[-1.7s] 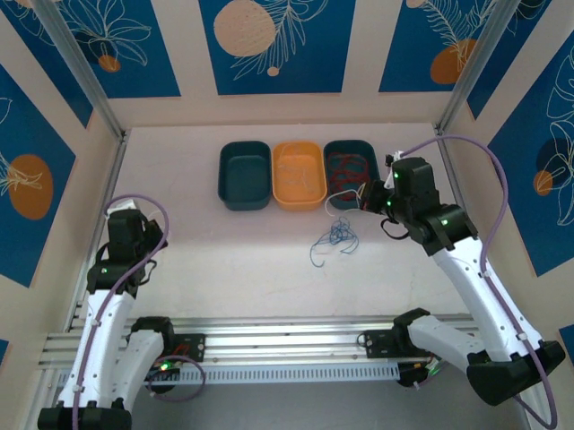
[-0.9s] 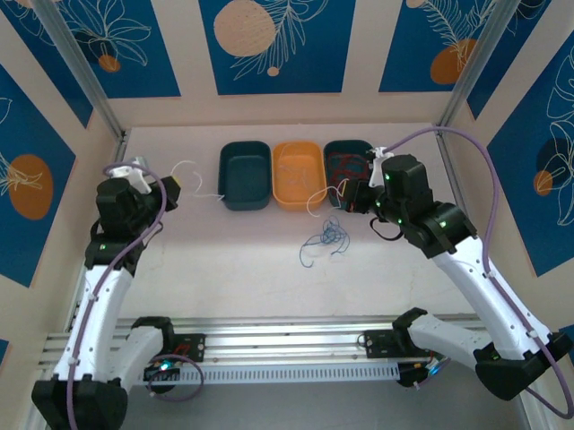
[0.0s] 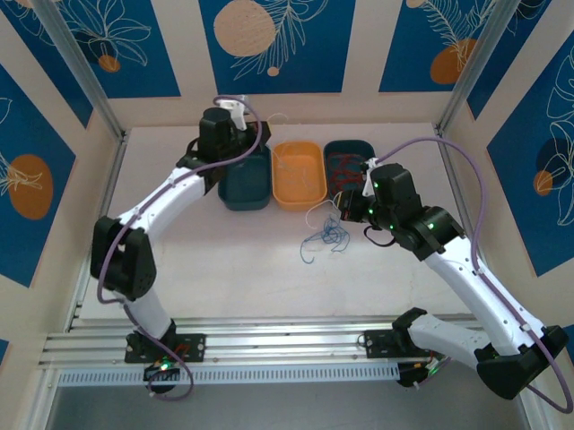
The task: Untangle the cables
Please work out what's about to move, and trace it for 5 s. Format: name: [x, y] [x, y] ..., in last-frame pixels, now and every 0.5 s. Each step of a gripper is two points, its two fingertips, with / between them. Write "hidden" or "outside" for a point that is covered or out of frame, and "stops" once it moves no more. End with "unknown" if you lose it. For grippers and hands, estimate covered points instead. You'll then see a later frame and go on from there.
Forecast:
white cable: [282, 150] [292, 162] [299, 172] [299, 179] stops
white cable: [324, 211] [323, 211] [323, 212] [322, 214] [315, 205] [306, 194] [297, 183] [291, 179] [288, 177] stops
blue cable: [326, 237] [326, 237] [326, 237] [326, 237] [320, 235] [313, 231] [305, 228] [300, 225] [303, 230] [306, 235] [306, 236]
blue cable: [334, 234] [334, 234] [334, 234] [334, 234] [326, 233] [317, 231] [309, 229] [304, 227] [307, 232] [309, 238] [310, 240]
robot's left gripper: [270, 127]/[270, 127] [297, 125]/[297, 125] [302, 154]/[302, 154] [286, 166]/[293, 166] [266, 161]/[290, 164] [257, 199]/[282, 207] [266, 218]/[289, 232] [277, 220]/[293, 229] [289, 218]/[301, 226] [294, 223]/[297, 225] [287, 229]/[292, 231]
robot's right gripper: [343, 199]/[343, 199] [343, 199]/[343, 199] [342, 199]/[343, 199] [342, 201]/[342, 201] [341, 203]/[341, 203] [336, 183]/[336, 183] [317, 164]/[318, 164] [311, 161]/[311, 161] [303, 162]/[304, 162] [299, 160]/[299, 160] [307, 157]/[308, 157]

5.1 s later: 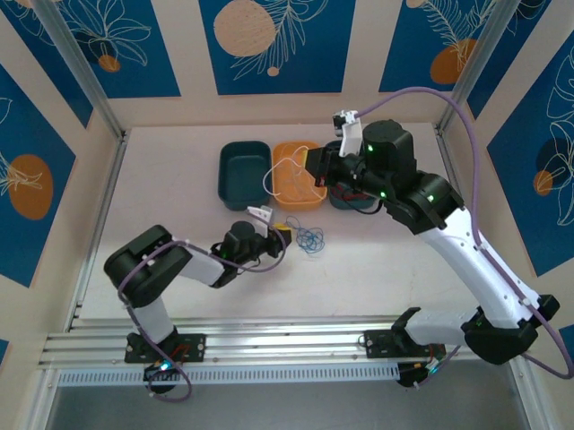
robot's left gripper: [284, 227]/[291, 230] [255, 231]/[280, 239] [228, 233]/[256, 238] [227, 240]/[255, 244] [227, 240]/[255, 244] [226, 240]/[255, 244] [226, 241]/[254, 245] [226, 245]/[255, 248] [222, 247]/[251, 246] [215, 248]/[245, 245] [215, 248]/[245, 245]
robot's right gripper: [306, 154]/[307, 154] [299, 143]/[300, 143] [301, 135]/[301, 135] [299, 142]/[299, 142] [302, 162]/[303, 162] [306, 173]/[313, 173] [306, 176]/[322, 175] [309, 215]/[330, 216] [294, 229]/[310, 227] [295, 221]/[305, 220] [294, 220]/[298, 219]

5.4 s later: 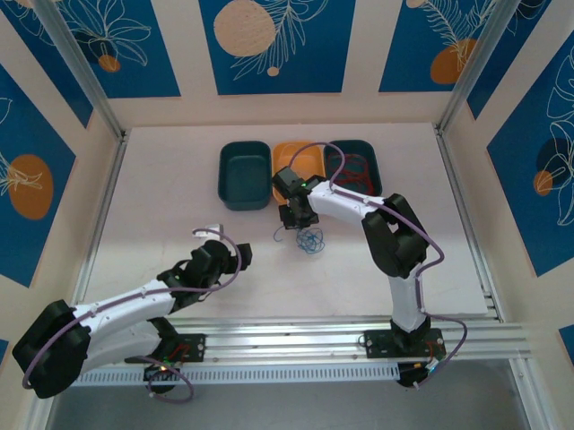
blue cable: [304, 237] [297, 237] [277, 226] [270, 221] [270, 221] [271, 221] [272, 218] [297, 199] [321, 204] [349, 213] [378, 224]
blue cable: [310, 240] [302, 241] [281, 232] [273, 232] [273, 231] [273, 230] [268, 232] [254, 229] [253, 237] [257, 238] [247, 245]
robot's left gripper: [214, 250]/[244, 246] [214, 249]/[244, 246] [222, 242]/[249, 241] [243, 236]/[256, 238] [253, 233]/[264, 234] [259, 228]/[264, 228] [244, 230]/[245, 230] [201, 244]/[201, 244] [180, 256]/[180, 256] [155, 262]/[155, 261] [145, 263]/[145, 263]
robot's right gripper: [293, 224]/[298, 223] [290, 223]/[290, 223] [277, 207]/[277, 206] [270, 202]/[271, 202] [264, 204]/[264, 204] [265, 204]/[266, 204] [287, 195]/[287, 195] [314, 188]/[315, 189] [332, 194]/[333, 194] [378, 196]/[378, 196] [397, 203]/[397, 203]

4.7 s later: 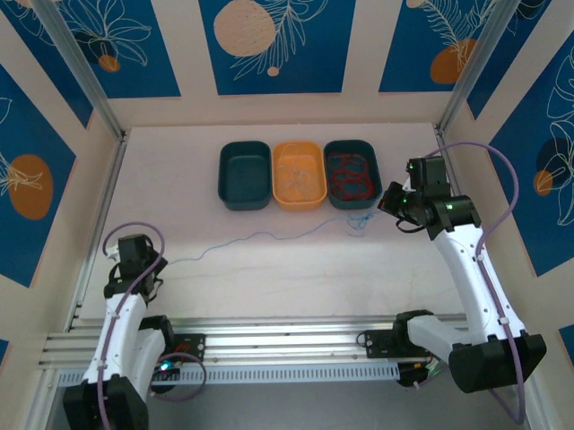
blue cable: [361, 220] [390, 226] [420, 232] [414, 227] [372, 215] [328, 211] [317, 211] [309, 209] [306, 209] [303, 209] [304, 201]
blue cable: [257, 239] [240, 248] [222, 257] [208, 260] [204, 251] [208, 249] [203, 254] stops
robot's left gripper: [148, 263]/[149, 263] [144, 263]/[144, 263] [140, 262]/[140, 261] [142, 254]/[142, 254] [158, 220]/[158, 220] [165, 208]/[166, 208] [173, 209]/[189, 197] [250, 207]/[260, 211] [286, 218]/[291, 222] [290, 216]/[293, 219] [269, 206]/[269, 206]
robot's right gripper: [389, 201]/[389, 201] [405, 204]/[405, 204] [430, 213]/[430, 213] [424, 206]/[424, 207] [373, 193]/[373, 193] [338, 193]/[338, 193] [324, 194]/[324, 194] [316, 190]/[316, 190] [311, 190]/[311, 190] [306, 190]/[306, 190] [327, 184]/[327, 184]

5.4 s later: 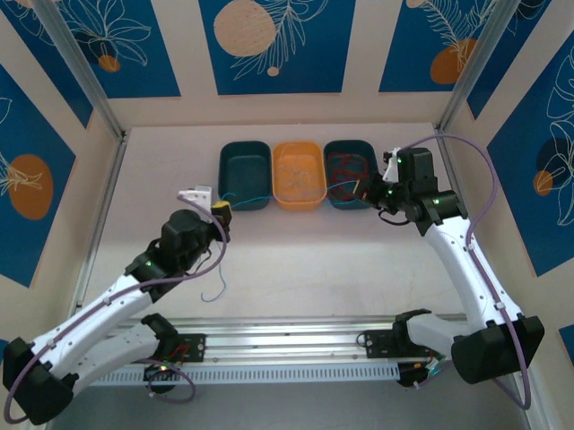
blue cable: [305, 193] [309, 202] [304, 193] [290, 179] [263, 166] [247, 159] [244, 160] [244, 163] [245, 170] [244, 176] [244, 178]
robot's left gripper: [227, 204]/[227, 204] [211, 206]/[211, 206] [211, 213]/[221, 214] [189, 226]/[223, 224] [170, 235]/[205, 228] [165, 240]/[198, 231] [168, 241]/[202, 233] [167, 242]/[201, 234] [169, 244]/[202, 235] [173, 247]/[204, 237] [178, 253]/[205, 241]
robot's right gripper: [358, 190]/[358, 190] [358, 195]/[358, 195] [328, 185]/[329, 185] [288, 155]/[288, 155] [249, 121]/[249, 121] [245, 138]/[245, 138] [242, 137]/[242, 137] [238, 134]/[239, 134] [244, 156]/[250, 155] [245, 176]/[262, 173] [269, 178]/[300, 172]

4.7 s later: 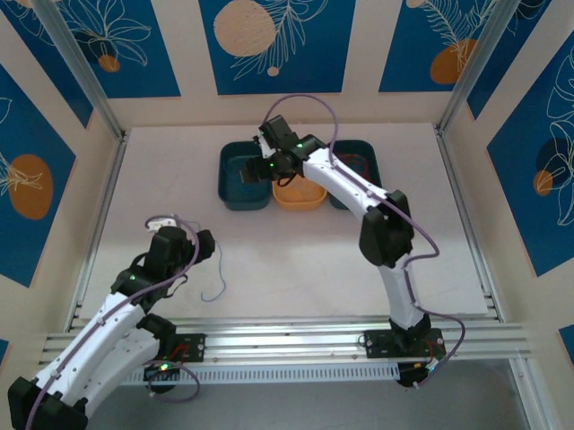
blue cable: [205, 257] [205, 257] [205, 257] [208, 256] [218, 219] [228, 204] [232, 169] [237, 163] [241, 166] [245, 169] [247, 176]
robot's left gripper: [173, 247]/[204, 236] [182, 257]/[206, 246] [193, 258]/[207, 253] [203, 249]/[203, 249] [207, 212]/[207, 212] [216, 194]/[216, 194] [220, 152]/[220, 152] [225, 130]/[225, 130] [236, 135]/[236, 135] [236, 149]/[236, 149] [237, 165]/[239, 165]
robot's right gripper: [249, 176]/[272, 172] [286, 184]/[319, 180] [311, 190]/[345, 192] [323, 189]/[357, 193] [329, 188]/[363, 194] [312, 191]/[343, 193] [314, 193]/[345, 195] [330, 192]/[363, 196] [347, 196]/[381, 201] [349, 198]/[383, 204] [350, 201]/[385, 206]

